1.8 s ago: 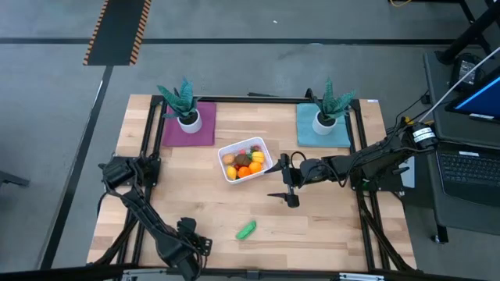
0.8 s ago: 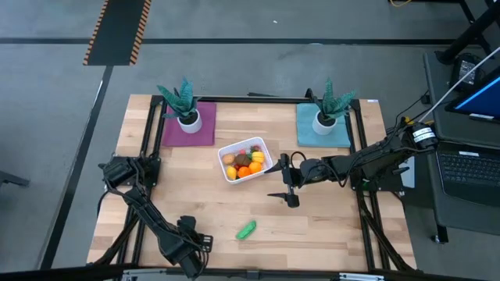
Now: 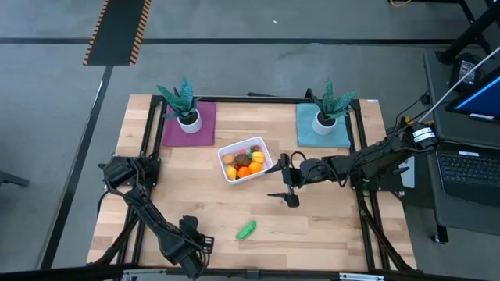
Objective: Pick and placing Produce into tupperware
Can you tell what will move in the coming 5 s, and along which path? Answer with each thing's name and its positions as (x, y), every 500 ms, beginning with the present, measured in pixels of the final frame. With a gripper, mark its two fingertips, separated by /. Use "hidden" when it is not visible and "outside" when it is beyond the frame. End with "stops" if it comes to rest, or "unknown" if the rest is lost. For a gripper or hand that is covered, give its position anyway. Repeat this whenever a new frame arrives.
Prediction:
red toy strawberry: hidden hidden (207, 222) (213, 217) (217, 210) (222, 191) (228, 179) (242, 174) (261, 171) (275, 162) (253, 155)
robot's left gripper: (191, 237)/(200, 239) (194, 230)/(202, 232) (208, 215)/(214, 220) (216, 212)/(221, 221) (220, 204)/(226, 213) (223, 185)/(229, 191) (226, 172)/(233, 178) (241, 167)/(247, 173) (261, 165)/(266, 173) (277, 157)/(281, 166) (257, 151)/(261, 159)
robot's right gripper: (268, 195)/(265, 174) (267, 194)/(264, 173) (285, 189)/(281, 168) (297, 198)/(291, 176) (300, 201)/(292, 179) (296, 194)/(290, 172) (295, 190)/(290, 168) (295, 190)/(290, 169) (296, 193)/(289, 171) (294, 191)/(289, 170) (291, 184)/(289, 163)

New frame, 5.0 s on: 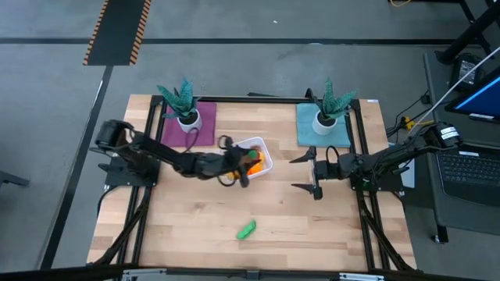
red toy strawberry: (253, 155) (245, 155) (237, 154) (232, 154) (230, 156) (230, 156) stops
robot's left gripper: (257, 151)/(261, 159) (244, 150)/(248, 158) (241, 151)/(244, 158) (232, 149)/(235, 157) (229, 152)/(231, 159) (229, 151)/(232, 158) (230, 152)/(232, 160) (229, 147)/(233, 160) (227, 157)/(229, 172) (220, 183)/(222, 200) (218, 198)/(219, 215)
robot's right gripper: (291, 184)/(289, 163) (290, 179)/(289, 159) (289, 178)/(289, 157) (288, 172)/(289, 152) (288, 169)/(290, 149) (288, 169)/(290, 149) (288, 169)/(290, 149) (288, 169)/(290, 149) (288, 171)/(289, 151) (289, 175)/(288, 156) (290, 179)/(288, 159)

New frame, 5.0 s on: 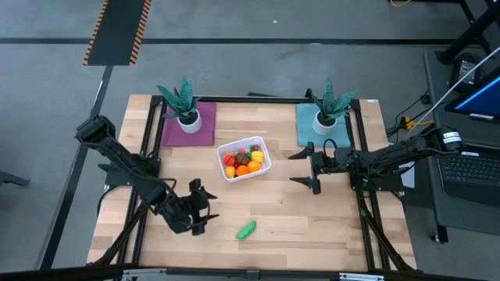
robot's left gripper: (218, 198)/(219, 215) (221, 196)/(224, 212) (237, 210)/(239, 224) (242, 221)/(245, 233) (239, 228)/(244, 239) (242, 226)/(247, 236) (242, 226)/(247, 236) (242, 226)/(247, 235) (243, 227)/(246, 233) (242, 228)/(245, 233) (234, 219)/(236, 224)

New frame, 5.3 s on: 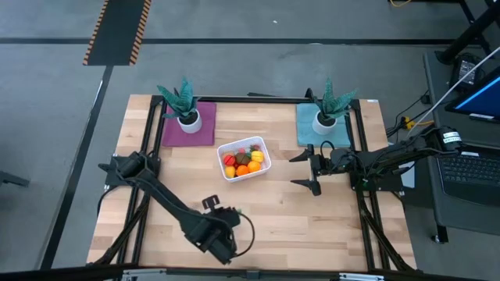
green toy cucumber: (233, 216) (244, 230) (247, 224) (246, 209) (244, 186) (243, 163) (244, 155) (246, 151) stops
robot's left gripper: (228, 215)/(230, 221) (242, 228)/(244, 234) (250, 223)/(251, 229) (246, 208)/(248, 214) (246, 182)/(249, 186) (243, 159)/(248, 162) (244, 154)/(249, 157) (246, 151)/(249, 155) (242, 151)/(244, 155) (234, 151)/(236, 156) (241, 150)/(242, 155)

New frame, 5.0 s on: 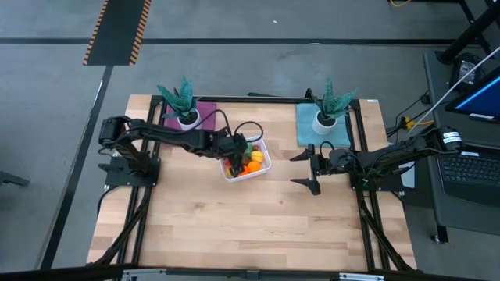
robot's left gripper: (241, 150)/(242, 155) (242, 146)/(244, 153) (242, 148)/(246, 157) (232, 149)/(236, 159) (219, 172)/(222, 182) (219, 180)/(220, 185) (206, 194)/(206, 195) (220, 200)/(220, 200) (191, 178)/(191, 178) (184, 171)/(184, 172) (190, 182)/(190, 182)
robot's right gripper: (291, 180)/(290, 161) (291, 180)/(290, 161) (291, 180)/(290, 161) (290, 179)/(289, 161) (289, 173)/(289, 168) (285, 175)/(285, 175) (290, 183)/(290, 183) (293, 191)/(293, 190) (317, 175)/(317, 174) (323, 173)/(323, 172) (320, 176)/(320, 176)

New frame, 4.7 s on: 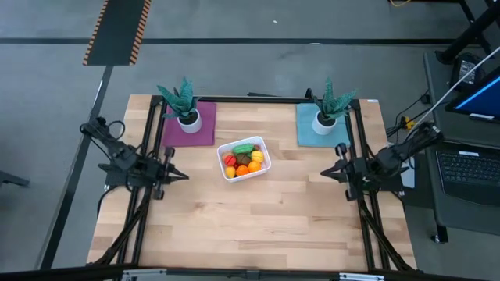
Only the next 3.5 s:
robot's left gripper: (189, 178)/(189, 178) (191, 180)/(191, 180) (197, 167)/(197, 168) (198, 160)/(198, 161) stops
robot's right gripper: (321, 174)/(321, 174) (318, 176)/(318, 176) (316, 171)/(315, 171) (315, 170)/(315, 170) (316, 167)/(316, 166) (315, 159)/(315, 159) stops

